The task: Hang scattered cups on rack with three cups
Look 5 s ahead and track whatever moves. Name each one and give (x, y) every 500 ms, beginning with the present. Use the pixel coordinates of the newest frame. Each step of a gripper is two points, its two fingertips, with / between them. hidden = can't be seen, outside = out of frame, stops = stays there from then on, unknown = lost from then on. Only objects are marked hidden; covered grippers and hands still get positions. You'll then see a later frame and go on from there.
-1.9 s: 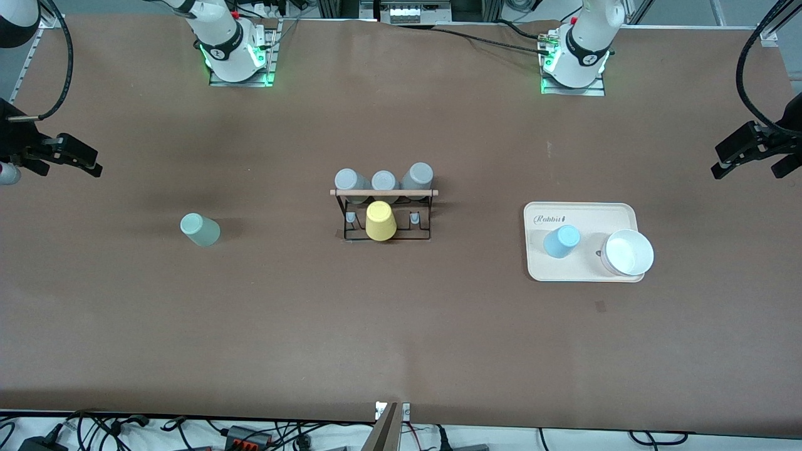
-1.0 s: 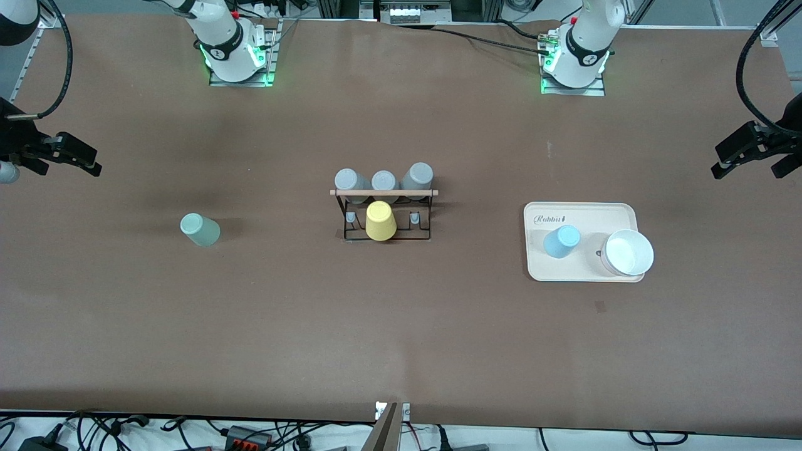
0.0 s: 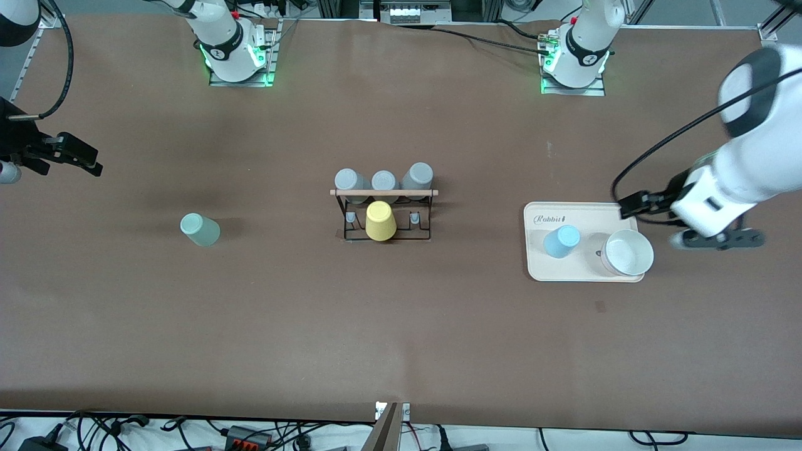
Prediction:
blue cup: (561, 242) (561, 242) (561, 242) (561, 242) (556, 245) (542, 249) (486, 239) (430, 228) (425, 227) (420, 223) (418, 226)
robot's left gripper: (623, 214)/(667, 214) (577, 233)/(615, 233) (557, 239)/(591, 237) (549, 240)/(581, 238) (556, 246)/(579, 245) (530, 247)/(556, 242) (455, 236)/(479, 227) (418, 224)/(442, 214) (416, 223)/(441, 213) (406, 216)/(429, 206) (407, 219)/(431, 209)

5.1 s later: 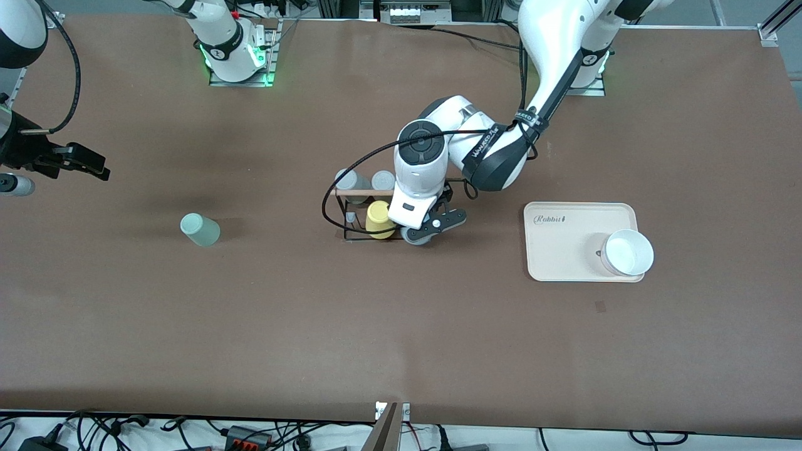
mint green cup: (200, 229) (200, 229) (200, 229) (200, 229) (200, 229) (200, 229) (200, 229) (199, 230) (196, 233) (220, 240) (286, 232)
robot's left gripper: (406, 219)/(433, 208) (417, 237)/(452, 221) (497, 230)/(540, 215) (608, 200)/(659, 193) (663, 167)/(718, 167) (666, 169)/(721, 172) (691, 170)/(746, 170) stops
robot's right gripper: (59, 174)/(105, 176) (58, 173)/(104, 175) (79, 184)/(123, 186) (116, 204)/(156, 204) (147, 225)/(184, 224) (166, 233)/(200, 232) (176, 227)/(210, 227) (179, 227)/(209, 227) (174, 230)/(198, 229) (200, 241)/(228, 236) (272, 225)/(301, 222)

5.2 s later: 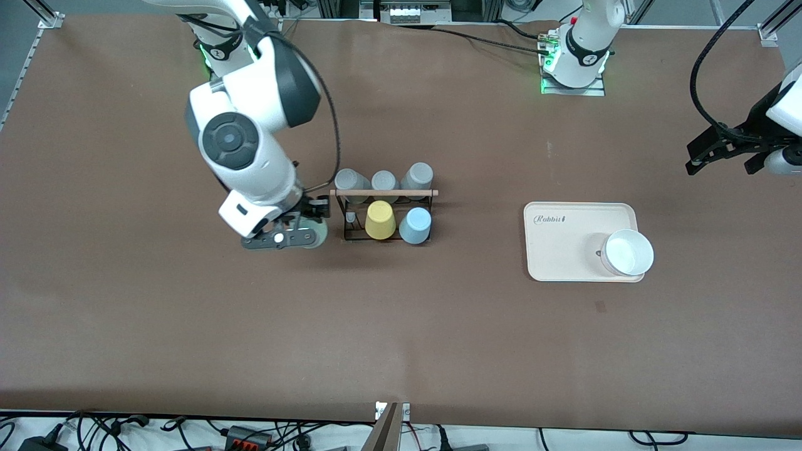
mint green cup: (307, 229) (342, 225) (350, 225) stops
robot's right gripper: (290, 221)/(319, 219) (330, 217)/(357, 217) (332, 216)/(358, 217) (332, 217)/(357, 218) (331, 218)/(358, 220) (307, 223)/(346, 230) (155, 249)/(200, 257) (89, 237)/(135, 245) (20, 222)/(71, 226) (25, 205)/(75, 209) (49, 176)/(97, 179)

